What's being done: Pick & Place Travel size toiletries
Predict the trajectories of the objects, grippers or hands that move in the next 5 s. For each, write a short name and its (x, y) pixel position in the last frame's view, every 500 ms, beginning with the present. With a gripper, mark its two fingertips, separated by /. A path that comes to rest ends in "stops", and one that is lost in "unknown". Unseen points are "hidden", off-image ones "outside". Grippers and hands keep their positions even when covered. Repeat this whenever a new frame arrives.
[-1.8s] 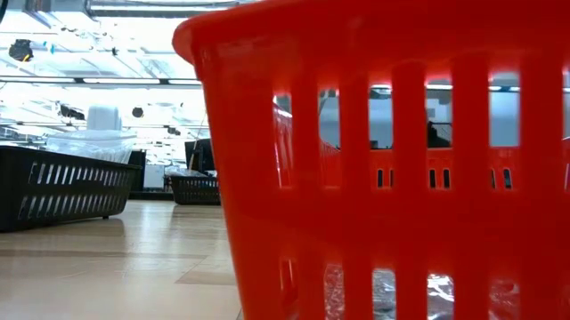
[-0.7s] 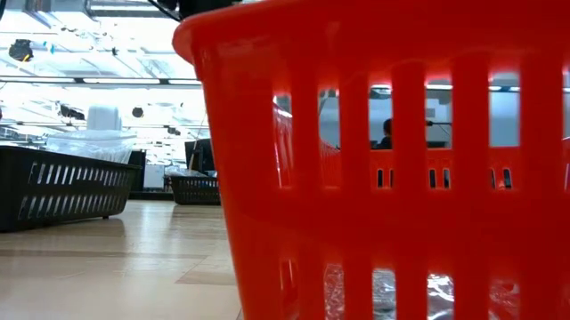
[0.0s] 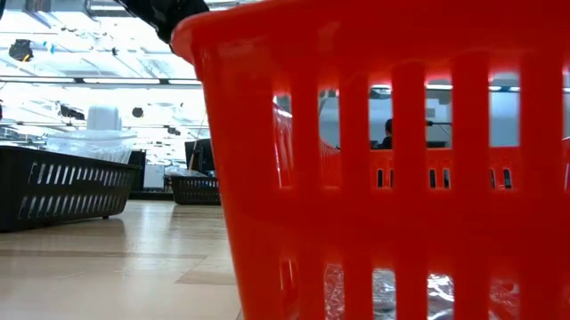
black robot gripper: outside outside (389, 152)/(409, 145) (403, 166)/(422, 159) (414, 179)/(433, 172) (420, 185)/(435, 179) (426, 190)/(436, 187) (431, 190)/(436, 188) (432, 180)/(436, 178) (431, 165)/(435, 164) outside

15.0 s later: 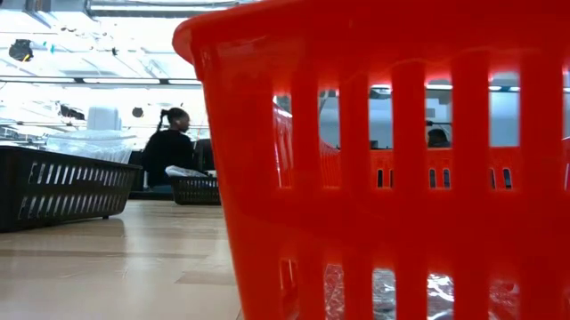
clear Vanity Pack pouch: hidden hidden hidden hidden hidden hidden hidden hidden (239, 3) (230, 9) (217, 20)

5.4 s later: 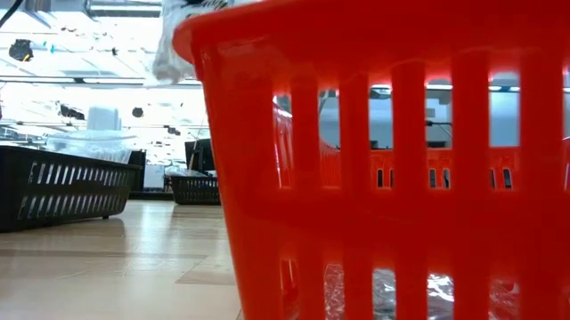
clear Vanity Pack pouch: (206, 28) (114, 60) (77, 95) (71, 136) (71, 158) (69, 164) stops
black robot gripper: (192, 3)/(198, 2) (108, 28)/(114, 26) (71, 66)/(77, 63) (64, 108)/(71, 107) (70, 125)/(82, 128) (78, 113)/(95, 118) (112, 85)/(118, 88) outside outside outside outside

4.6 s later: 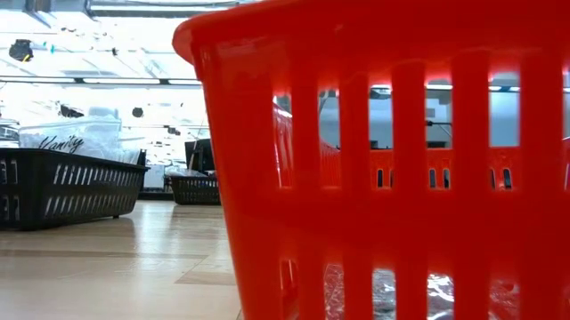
black robot gripper: outside outside outside outside outside outside (358, 133)/(379, 143) outside outside (339, 117)/(352, 118) (356, 139)/(365, 137)

